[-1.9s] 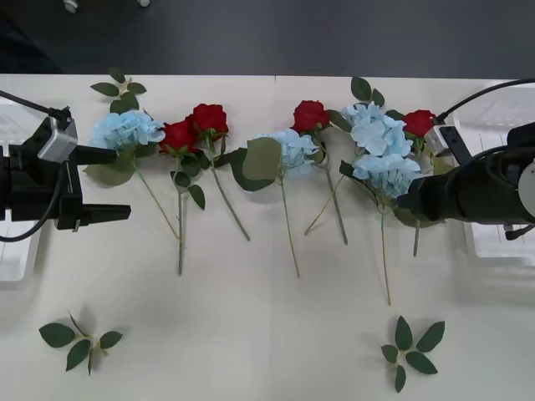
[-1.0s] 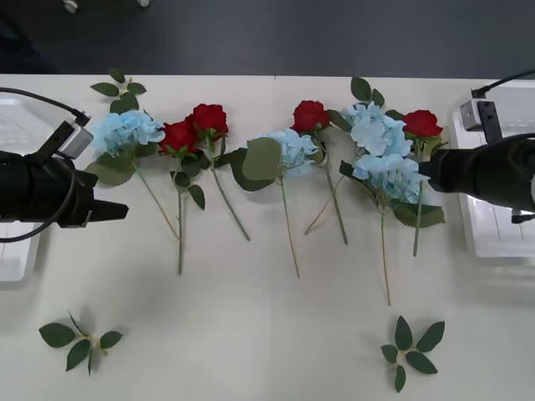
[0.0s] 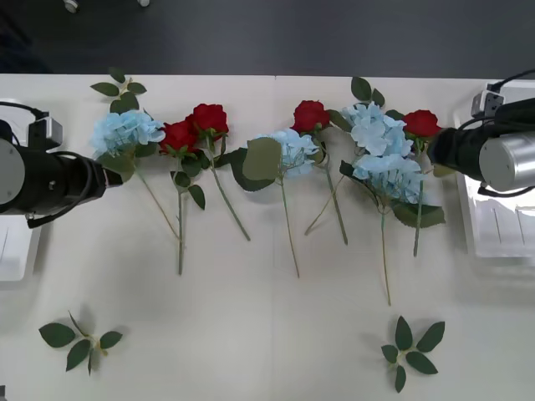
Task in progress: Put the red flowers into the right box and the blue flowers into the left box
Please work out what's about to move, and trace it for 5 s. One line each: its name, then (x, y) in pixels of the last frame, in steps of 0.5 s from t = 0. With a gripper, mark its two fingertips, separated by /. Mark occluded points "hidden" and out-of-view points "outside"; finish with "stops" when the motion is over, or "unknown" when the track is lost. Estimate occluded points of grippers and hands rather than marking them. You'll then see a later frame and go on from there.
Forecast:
blue hydrangea: (128, 155) (128, 155) (128, 155) (130, 155) (136, 154) (136, 141) (94, 118) hidden hidden hidden (7, 169)
red rose: (421, 156) (421, 156) (421, 156) (425, 155) (435, 153) (457, 138) (507, 112) hidden hidden hidden (489, 158)
robot's left gripper: (116, 181)/(71, 197) (141, 176)/(97, 193) (152, 170)/(113, 189) (169, 182)/(130, 198) (159, 188)/(145, 194) (152, 190)/(152, 191) (116, 166)/(115, 166) outside outside outside outside
robot's right gripper: (433, 148)/(457, 155) (420, 157)/(460, 170) (412, 163)/(452, 176) (409, 172)/(426, 177) (420, 176)/(421, 176) (443, 158)/(444, 158) (505, 131)/(506, 131) outside outside (531, 150)/outside (482, 144)/(509, 156)

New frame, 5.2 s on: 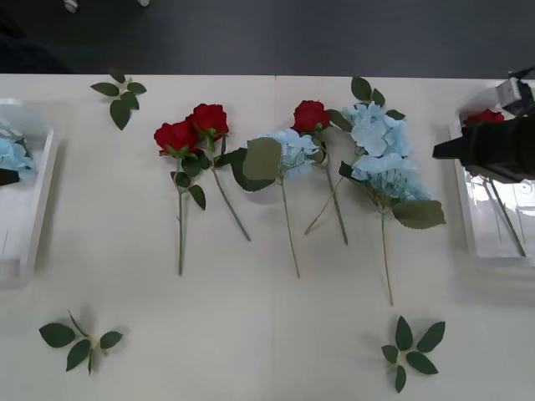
red rose: (181, 170) (181, 170) (181, 170) (181, 170) (181, 170) (188, 154) (198, 135) (208, 116) (234, 110) (208, 104) (217, 93)
blue hydrangea: (390, 201) (390, 201) (390, 201) (390, 201) (390, 201) (390, 201) (390, 201) (390, 201) (401, 195) (420, 175) (411, 193)
robot's left gripper: (15, 176)/outside (116, 160)/(71, 171) (188, 162)/(144, 169) (193, 168)/(152, 175) (189, 173)/(153, 180) (174, 179)/(174, 179) (194, 153)/(193, 153) (205, 128)/(205, 128) (230, 126)/(229, 126) (199, 135)/(199, 135) (218, 128)/(218, 128)
robot's right gripper: (435, 154)/(463, 166) (352, 202)/(384, 208) (333, 219)/(366, 225) (365, 225)/(398, 232) (361, 230)/(392, 238) (361, 232)/(391, 240) (361, 235)/(391, 243) (373, 237)/(382, 240) (386, 236)/(386, 236) (407, 218)/(407, 218) (402, 217)/(423, 221)

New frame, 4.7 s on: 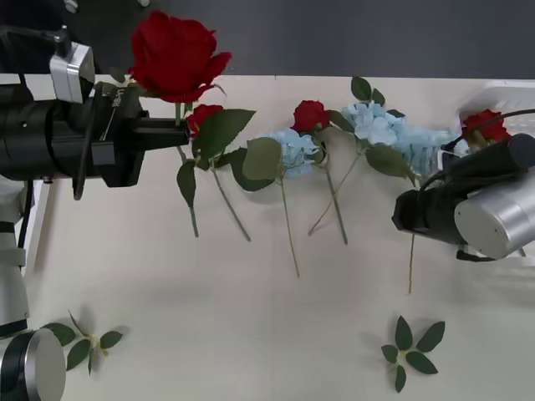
red rose: (188, 99) (237, 89) (253, 87) (263, 85) (263, 85) (263, 85) (263, 86) (263, 86) (263, 87) (298, 83) (355, 76)
blue hydrangea: (420, 175) (405, 206) stops
robot's left gripper: (186, 131)/(186, 130) (230, 120)/(230, 119) (248, 105)/(248, 105) (255, 110)/(255, 109) (255, 110)/(255, 109) (255, 110)/(255, 109) (255, 110)/(255, 109) (255, 110)/(255, 109) (255, 110)/(255, 109) (255, 110)/(255, 109) (249, 136)/(261, 85)
robot's right gripper: (408, 220)/(412, 221) (404, 217)/(425, 221) (419, 207)/(440, 211) (418, 177)/(437, 174) (346, 233)/(361, 220) (281, 203)/(295, 190) (267, 199)/(282, 181) (260, 215)/(274, 196) (231, 189)/(246, 170) (231, 172)/(232, 171) (247, 167)/(247, 167)

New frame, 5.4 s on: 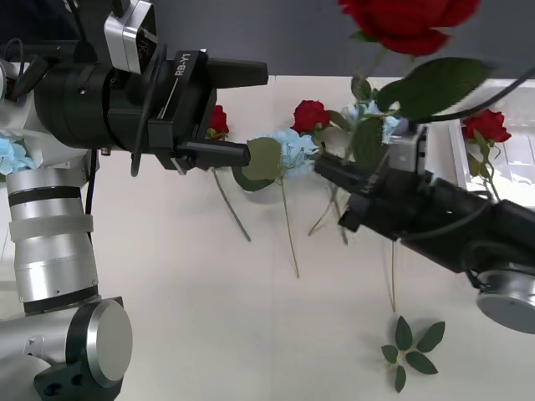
red rose: (401, 71) (502, 66) (532, 94) hidden hidden (529, 154) stops
red rose: (213, 150) (213, 150) (213, 150) (213, 150) (213, 150) (213, 150) (213, 150) (213, 150) (215, 151) (226, 146) (242, 113)
robot's left gripper: (246, 149)/(263, 75) (269, 173)/(272, 105) (205, 189)/(182, 142) (191, 186)/(150, 171) (214, 160)/(167, 162) (209, 146)/(164, 154) (219, 154)/(176, 157) (237, 167)/(196, 169) (228, 171)/(205, 171) (221, 172)/(220, 172) (239, 123)/(238, 124)
robot's right gripper: (316, 159)/(316, 158) (453, 130)/(453, 129) outside outside outside outside (506, 183)/(528, 186) (416, 202)/(436, 206) (384, 219)/(405, 219) (374, 235)/(394, 236) (372, 239)/(392, 241)

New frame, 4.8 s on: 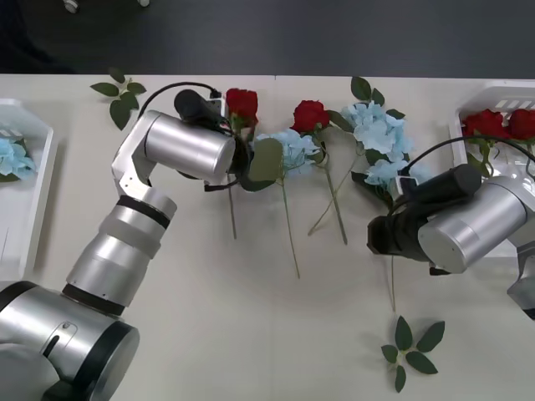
red rose: (238, 139) (248, 75) (253, 74) (243, 87) (233, 101) (229, 107) (228, 108) (228, 108) (227, 112) (264, 109) (327, 101)
robot's left gripper: (232, 156)/(232, 156) (241, 106)/(241, 106) (241, 117)/(241, 117) (234, 148)/(234, 148) (239, 154)/(239, 154) (239, 159)/(239, 158) (239, 158)/(239, 158) (239, 158)/(239, 158) (239, 158)/(239, 158) (239, 158)/(239, 158) (238, 175)/(241, 142)
robot's right gripper: (373, 240)/(393, 241) (372, 239)/(392, 241) (395, 230)/(417, 232) (434, 183)/(453, 176) (404, 223)/(421, 210) (335, 203)/(351, 184) (283, 219)/(297, 195) (230, 211)/(245, 186) (210, 196)/(225, 175) (216, 186)/(217, 185) (230, 181)/(231, 181)

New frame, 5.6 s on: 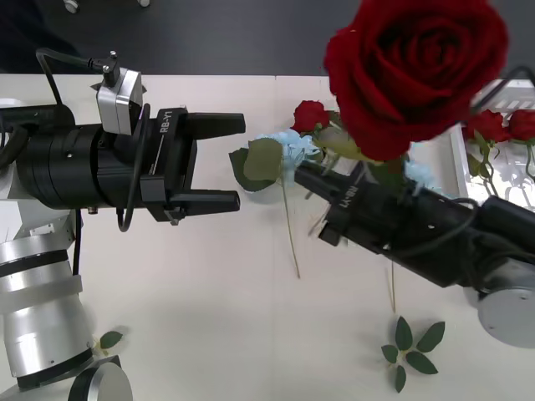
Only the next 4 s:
red rose: (403, 92) hidden hidden hidden (533, 57) (533, 109) (533, 150) stops
robot's left gripper: (236, 195)/(242, 126) (245, 178)/(240, 121) (223, 162)/(201, 137) (216, 164)/(178, 163) (233, 171)/(191, 182) (255, 188)/(210, 196) (282, 196)/(239, 204) (299, 205)/(257, 211) (307, 216)/(265, 219)
robot's right gripper: (298, 168)/(298, 167) (429, 125)/(430, 124) (529, 104)/(529, 104) outside outside outside outside (507, 168)/(518, 171) (401, 195)/(411, 196)

